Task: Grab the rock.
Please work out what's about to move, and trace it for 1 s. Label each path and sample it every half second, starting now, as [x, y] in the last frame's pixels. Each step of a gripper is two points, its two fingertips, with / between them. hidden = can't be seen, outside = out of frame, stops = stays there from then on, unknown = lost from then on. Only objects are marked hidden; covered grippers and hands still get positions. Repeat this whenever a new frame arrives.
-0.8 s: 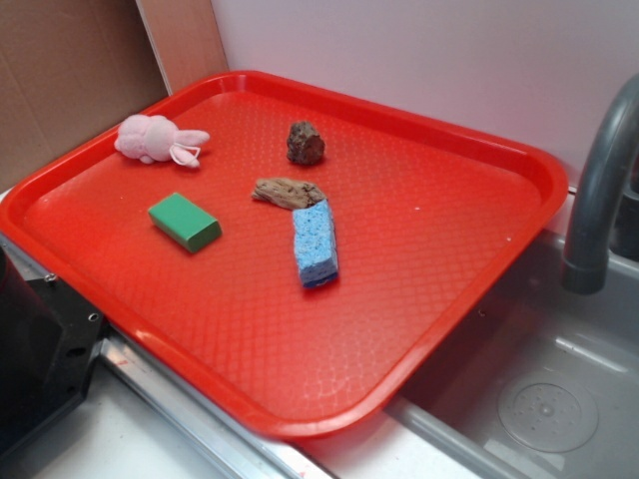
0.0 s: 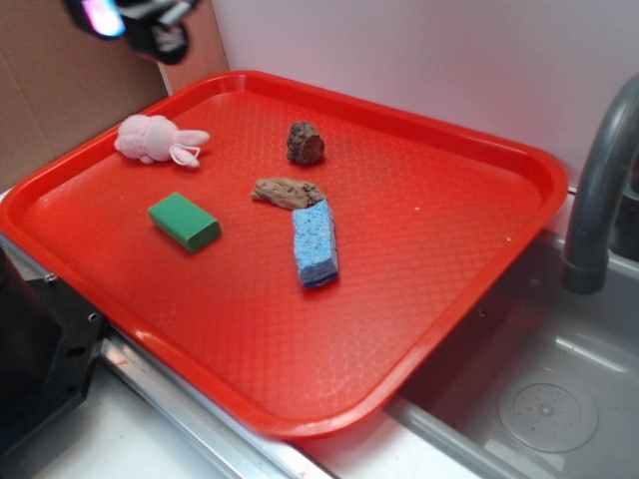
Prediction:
robot's right gripper: [119, 38]/[170, 53] [250, 97]/[292, 116] [288, 136]/[326, 161]

